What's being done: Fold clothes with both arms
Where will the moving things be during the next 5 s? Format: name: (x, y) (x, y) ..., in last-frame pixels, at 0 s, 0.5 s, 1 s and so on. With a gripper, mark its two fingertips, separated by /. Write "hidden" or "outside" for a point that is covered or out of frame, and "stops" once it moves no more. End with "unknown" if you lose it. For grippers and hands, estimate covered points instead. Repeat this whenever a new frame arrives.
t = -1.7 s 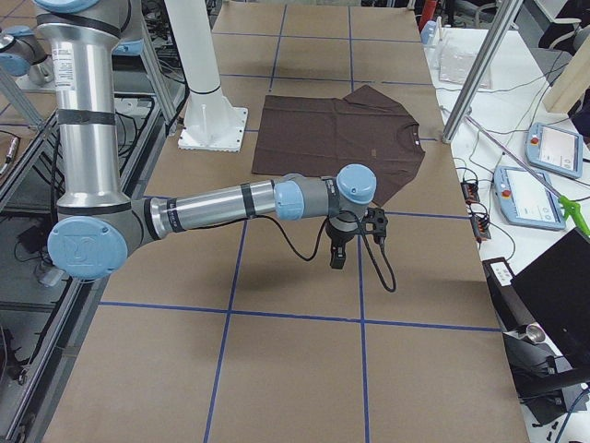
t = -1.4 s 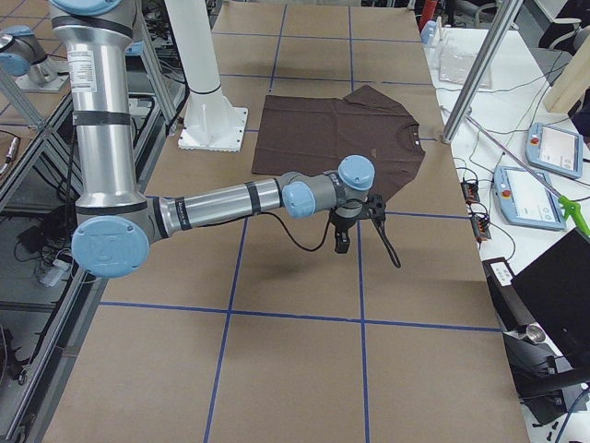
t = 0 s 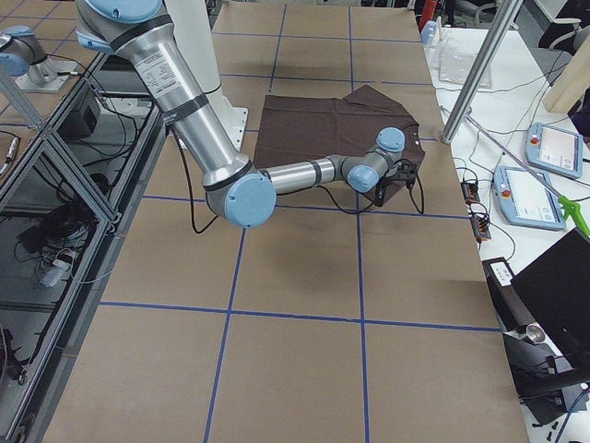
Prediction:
robot's left gripper: outside/(325, 2) outside/(325, 2) outside/(325, 2) outside/(325, 2) outside/(325, 2) outside/(326, 2) (338, 8)/(334, 11) (356, 47)/(356, 53) (362, 68)/(365, 76) (362, 81)/(365, 89) (364, 85)/(367, 91)
robot's right gripper: (380, 188)/(378, 205) (382, 193)/(379, 209) (381, 198)/(380, 209) (380, 201)/(380, 201) (382, 173)/(382, 173) (382, 149)/(381, 149) (383, 130)/(382, 140) (383, 127)/(380, 147) (386, 133)/(382, 154) stops

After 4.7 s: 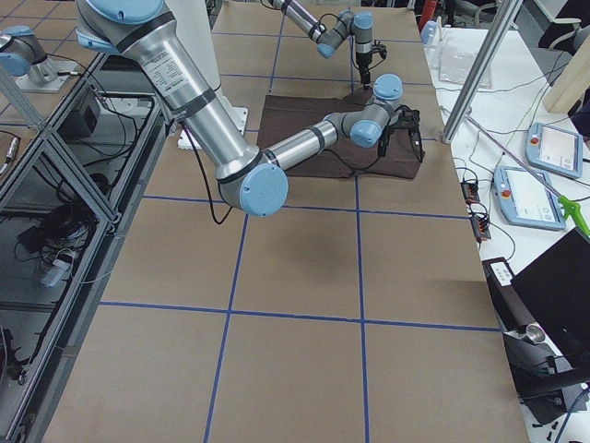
robot's left gripper: (363, 84)/(365, 90) (366, 88)/(367, 91) (371, 89)/(371, 90) (374, 102)/(374, 102) (372, 103)/(375, 106) (340, 94)/(344, 97) (328, 95)/(332, 97) stops
robot's right gripper: (386, 134)/(383, 155) (386, 136)/(382, 156) (386, 139)/(382, 160) (385, 143)/(381, 163) (374, 141)/(369, 162) (328, 147)/(321, 166) (283, 157)/(271, 172) (267, 162)/(254, 175) (261, 161)/(248, 172) stops

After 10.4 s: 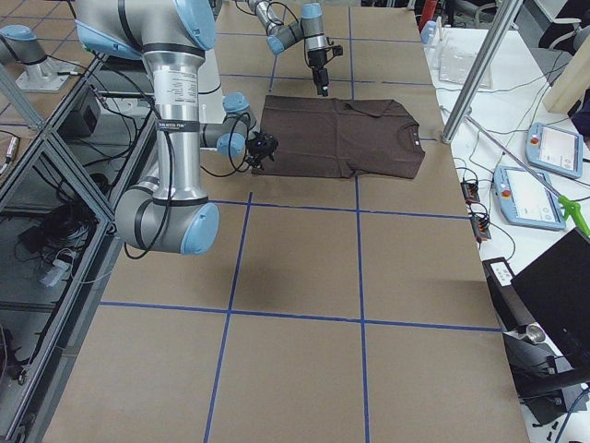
robot's left gripper: (321, 96)/(325, 97) (319, 95)/(324, 96) (318, 94)/(323, 96) (318, 94)/(322, 96) (317, 95)/(322, 97) (317, 95)/(322, 97) (317, 95)/(322, 97) (316, 94)/(321, 95) (307, 94)/(312, 96) (275, 93)/(279, 98) (271, 92)/(275, 98)
robot's right gripper: (272, 161)/(262, 169) (263, 158)/(250, 170) (262, 161)/(250, 171) (265, 164)/(255, 173) (265, 166)/(258, 172) (264, 167)/(253, 176) (262, 167)/(252, 176) (257, 170)/(255, 172) (255, 164)/(254, 164) stops

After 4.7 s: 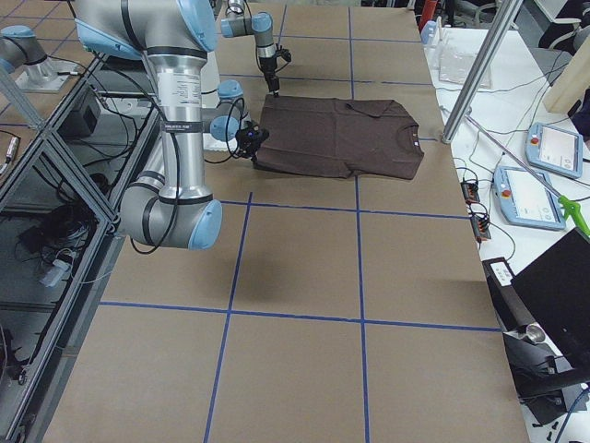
dark brown T-shirt: (336, 137) (336, 137) (336, 137) (336, 137) (331, 135) (326, 133) (329, 132) (341, 133) (354, 134) (359, 134) (361, 134)
robot's left gripper: (272, 92)/(276, 98) (271, 92)/(275, 97) (267, 93)/(271, 99) (265, 95)/(268, 100) (265, 97)/(265, 97) (254, 90)/(254, 90) (262, 79)/(262, 79) (310, 74)/(310, 74) (351, 82)/(352, 82) (371, 85)/(371, 85) (374, 86)/(376, 88)
robot's right gripper: (254, 161)/(254, 161) (255, 161)/(255, 161) (255, 161)/(255, 162) (255, 161)/(254, 162) (255, 161)/(255, 162) (248, 157)/(248, 157) (267, 144)/(267, 144) (324, 145)/(323, 145) (364, 154)/(363, 154) (384, 164)/(383, 164) (392, 160)/(389, 163)

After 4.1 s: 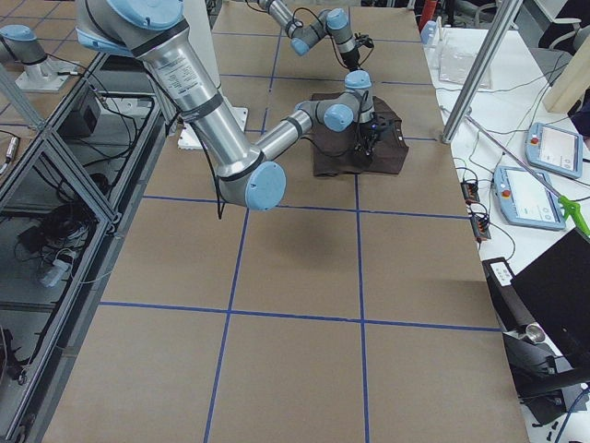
dark brown T-shirt: (358, 134) (360, 134) (362, 134) (362, 134) (362, 134) (361, 134) (361, 134) (361, 134) (339, 139) (312, 145) (285, 152)
robot's left gripper: (360, 85)/(360, 85) (372, 86)/(373, 86) (375, 86)/(377, 87) (378, 81)/(380, 83) (378, 79)/(381, 80) (378, 78)/(381, 80) (377, 78)/(380, 80) (377, 78)/(380, 80) (374, 82)/(377, 83) (357, 92)/(360, 93) (333, 93)/(336, 94)
robot's right gripper: (369, 157)/(369, 158) (387, 164)/(387, 165) (394, 157)/(389, 162) (381, 153)/(372, 162) (337, 162)/(326, 172) (323, 165)/(313, 174) (324, 167)/(318, 173) (324, 167)/(323, 168) (287, 150)/(287, 151) (223, 135)/(221, 138) (247, 134)/(234, 145)

